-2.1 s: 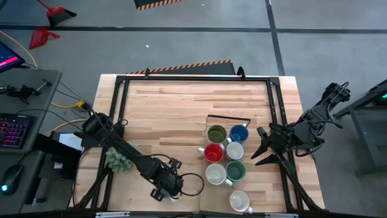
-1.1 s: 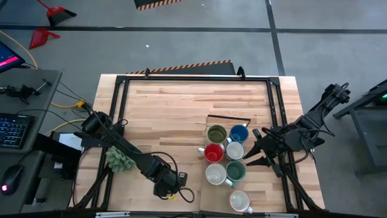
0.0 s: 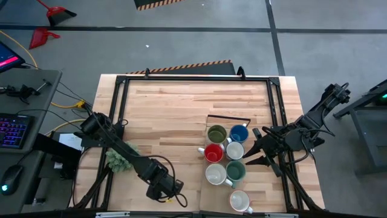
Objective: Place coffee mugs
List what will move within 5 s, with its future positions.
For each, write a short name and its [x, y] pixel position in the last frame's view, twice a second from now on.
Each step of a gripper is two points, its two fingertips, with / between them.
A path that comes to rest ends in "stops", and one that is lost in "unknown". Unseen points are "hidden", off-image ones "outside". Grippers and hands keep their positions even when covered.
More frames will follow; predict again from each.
robot's left gripper: [169, 183]/[168, 182] [170, 183]/[169, 182] [173, 181]/[172, 181] [178, 178]/[173, 176] [177, 174]/[171, 172] [180, 164]/[174, 165] [161, 162]/[157, 168] [147, 137]/[145, 145] [153, 147]/[150, 154] [160, 145]/[157, 152] [168, 148]/[165, 155]
robot's right gripper: [246, 164]/[243, 159] [246, 165]/[244, 160] [242, 169]/[240, 163] [244, 174]/[241, 169] [244, 174]/[241, 169] [245, 172]/[242, 167] [261, 173]/[256, 167] [288, 153]/[283, 148] [280, 156]/[275, 152] [268, 154]/[263, 150] [263, 149]/[258, 145]

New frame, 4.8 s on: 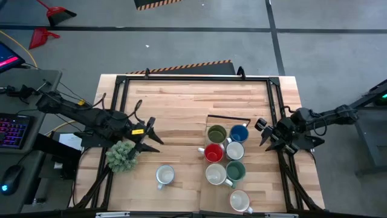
white mug with pale blue rim: [165, 176] [165, 176] [165, 176] [165, 176] [165, 176] [165, 176] [165, 175] [167, 173] [172, 173] [181, 183] [187, 186]
robot's left gripper: [163, 145]/[160, 151] [170, 154]/[167, 160] [165, 160]/[164, 166] [161, 164]/[161, 170] [165, 167]/[165, 173] [166, 165]/[166, 171] [167, 165]/[167, 165] [171, 163]/[171, 163] [179, 165]/[179, 166] [193, 176]/[192, 176] [196, 182]/[196, 182]
robot's right gripper: [265, 150]/[261, 146] [262, 149]/[257, 146] [260, 150]/[256, 146] [259, 151]/[255, 147] [259, 151]/[254, 147] [259, 151]/[254, 147] [258, 151]/[253, 148] [258, 151]/[253, 148] [255, 148]/[251, 144] stops

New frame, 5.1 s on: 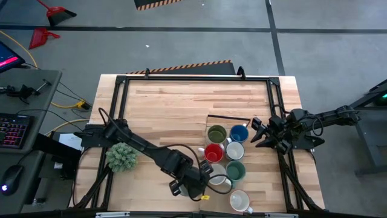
white mug with pale blue rim: [189, 187] [187, 188] [186, 189] [185, 190] [183, 191] [181, 190] [182, 191] [182, 189] [179, 189] stops
robot's left gripper: [198, 182]/[198, 182] [201, 186]/[201, 186] [192, 185]/[191, 185] [190, 183]/[190, 183] [190, 186]/[190, 186] [186, 185]/[186, 185] [187, 185]/[185, 186] [186, 180]/[183, 184] [186, 177]/[181, 184] [184, 166]/[180, 174] [163, 147]/[159, 154]

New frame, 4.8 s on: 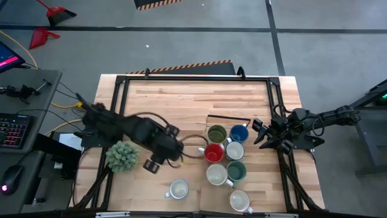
robot's left gripper: [173, 149]/[168, 157] [155, 144]/[151, 151] [156, 141]/[153, 148] [156, 143]/[152, 150] [158, 134]/[155, 141] stops
robot's right gripper: [259, 147]/[254, 144] [253, 134]/[250, 130] [227, 132]/[225, 128] [194, 160]/[191, 155] [179, 180]/[177, 176] [175, 184]/[174, 179] [187, 188]/[186, 183] [181, 195]/[180, 191] [166, 177]/[167, 173] [165, 172]/[166, 168] [165, 172]/[166, 168]

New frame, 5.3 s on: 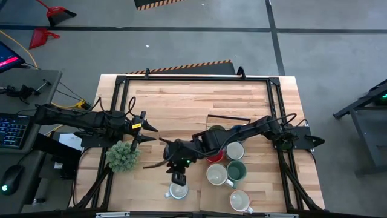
white mug with pale blue rim: [178, 189] [178, 189] [178, 189] [178, 189] [178, 189] [178, 189] [178, 189] [176, 191] [183, 191] [196, 194] [205, 196]
robot's right gripper: [167, 172]/[168, 168] [176, 182]/[175, 177] [179, 183]/[178, 178] [178, 185]/[178, 180] [178, 185]/[177, 180] [176, 184]/[176, 179] [178, 185]/[178, 180] [176, 185]/[176, 185] [176, 178]/[176, 178] [197, 185]/[197, 185] [208, 187]/[208, 187]

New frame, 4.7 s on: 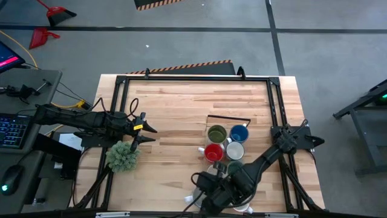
white mug with pale blue rim: [202, 196] [206, 196] [210, 197] stops
robot's right gripper: [203, 186]/[203, 186] [212, 188]/[212, 188] [214, 189]/[214, 189] [220, 191]/[220, 191] [219, 191]/[219, 191] [217, 192]/[217, 192] [215, 194]/[218, 190] [218, 198]/[222, 193] [233, 204]/[236, 199] [247, 216]/[251, 212] [250, 212]/[250, 212]

